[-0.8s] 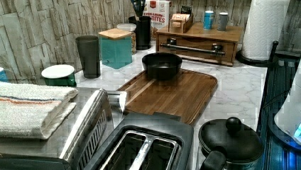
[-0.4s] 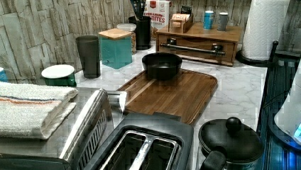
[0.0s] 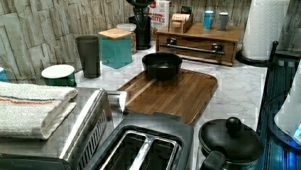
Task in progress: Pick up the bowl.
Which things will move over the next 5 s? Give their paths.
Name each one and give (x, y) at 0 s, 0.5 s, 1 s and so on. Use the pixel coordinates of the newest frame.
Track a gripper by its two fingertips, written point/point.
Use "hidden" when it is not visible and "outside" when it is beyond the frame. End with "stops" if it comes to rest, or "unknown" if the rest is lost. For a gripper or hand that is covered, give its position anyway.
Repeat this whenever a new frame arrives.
black bowl: (162, 66) (162, 66) (162, 66) (162, 66) (162, 66) (162, 66) (162, 66) (162, 66) (164, 66) (166, 67) (164, 56)
black robot gripper: (142, 31)/(143, 27) (164, 39)/(169, 35) (169, 31)/(188, 30) (174, 35)/(196, 35) (174, 44)/(197, 45) (175, 53)/(197, 55) (175, 62)/(198, 65) (178, 67)/(192, 70) (181, 70)/(189, 72) (184, 69)/(188, 71) (182, 56)/(185, 58)

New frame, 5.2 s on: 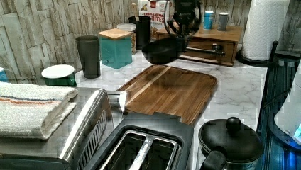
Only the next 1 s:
black bowl: (163, 51) (132, 29) (125, 23)
black robot gripper: (181, 50)/(183, 52) (151, 27)/(154, 28) (142, 18)/(145, 19)

